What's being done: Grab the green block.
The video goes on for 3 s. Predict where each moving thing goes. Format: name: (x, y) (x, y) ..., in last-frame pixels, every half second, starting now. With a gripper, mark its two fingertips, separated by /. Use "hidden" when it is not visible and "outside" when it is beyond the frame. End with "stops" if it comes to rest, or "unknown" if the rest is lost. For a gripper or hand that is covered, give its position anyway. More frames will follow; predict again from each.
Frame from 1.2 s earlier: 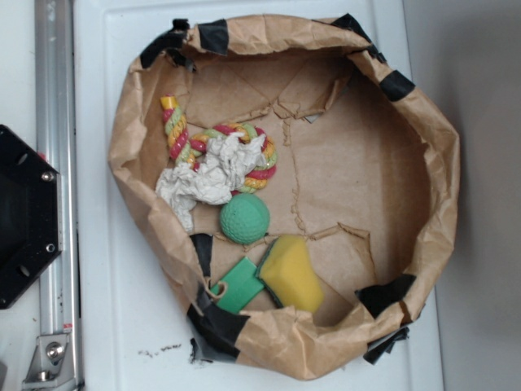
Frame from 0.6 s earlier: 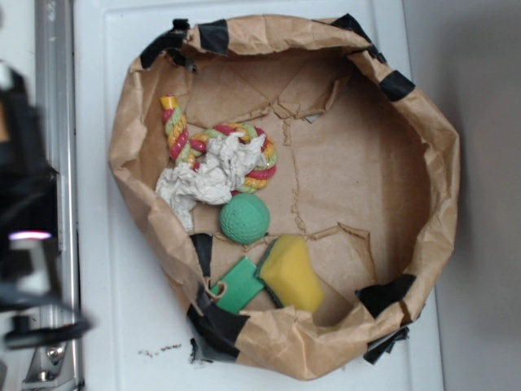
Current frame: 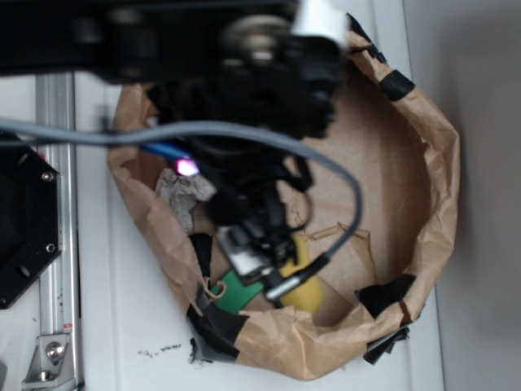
green block: (238, 286) (238, 286) (238, 286) (238, 286) (244, 261) (268, 199) (278, 160)
yellow sponge: (291, 274) (291, 274) (292, 275) (293, 275) (299, 276) (298, 277) (274, 287)
black robot gripper: (190, 169)/(227, 234) (233, 195)/(272, 247) (226, 222)/(262, 271) (220, 250)/(253, 296) (222, 236)/(244, 282) (245, 169)/(247, 230) (252, 128)/(249, 197)

